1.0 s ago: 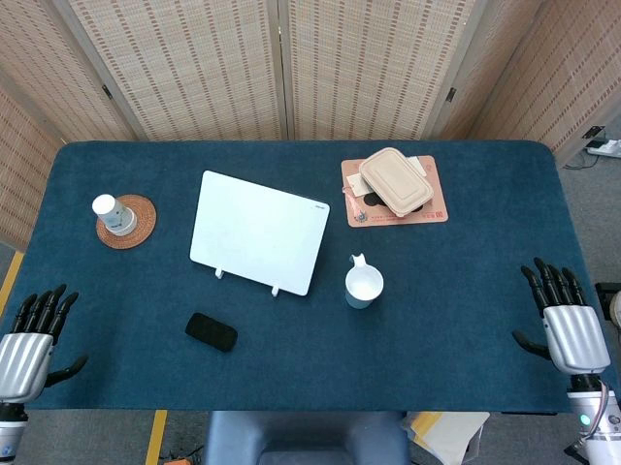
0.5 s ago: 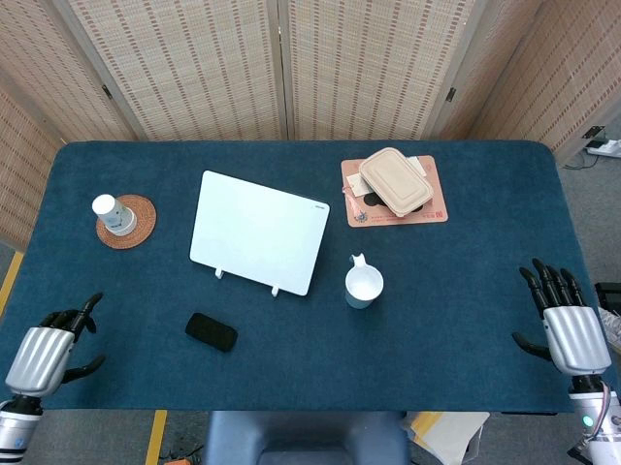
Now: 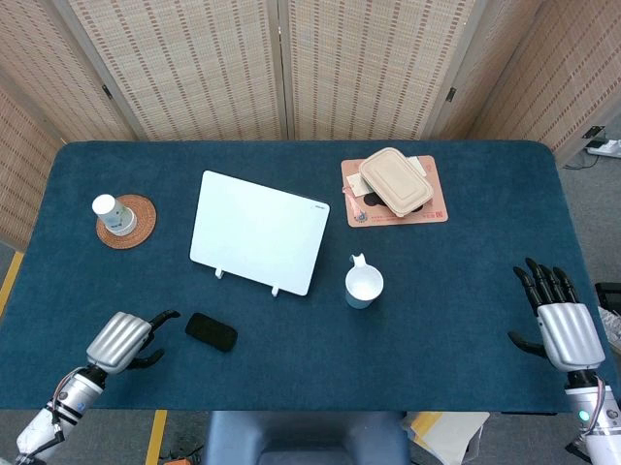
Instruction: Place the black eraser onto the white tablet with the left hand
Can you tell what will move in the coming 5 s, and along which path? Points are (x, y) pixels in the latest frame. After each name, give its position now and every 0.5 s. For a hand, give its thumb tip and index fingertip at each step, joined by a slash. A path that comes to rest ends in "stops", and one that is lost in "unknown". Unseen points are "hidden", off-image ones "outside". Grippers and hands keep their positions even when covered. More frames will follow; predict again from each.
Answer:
black eraser: (212, 332) (212, 332) (211, 333) (209, 324) (207, 288) (230, 248) (261, 241) (267, 241) stops
left robot hand: (163, 351)/(179, 314) (194, 353)/(214, 315) (204, 348)/(221, 315) (202, 337)/(214, 307) (201, 300)/(210, 273) (226, 262)/(231, 234) (257, 254)/(263, 226) (264, 253)/(270, 225) (267, 255)/(275, 221) (256, 264)/(264, 223) (183, 298)/(184, 246)
right robot hand: (509, 332)/(514, 267) (508, 334)/(512, 268) (510, 334)/(514, 268) (509, 334)/(514, 269) (508, 335)/(512, 269) (512, 331)/(516, 265) (521, 324)/(530, 258) (524, 322)/(536, 257) (525, 322)/(538, 256) (525, 324)/(537, 258) (520, 329)/(530, 262)

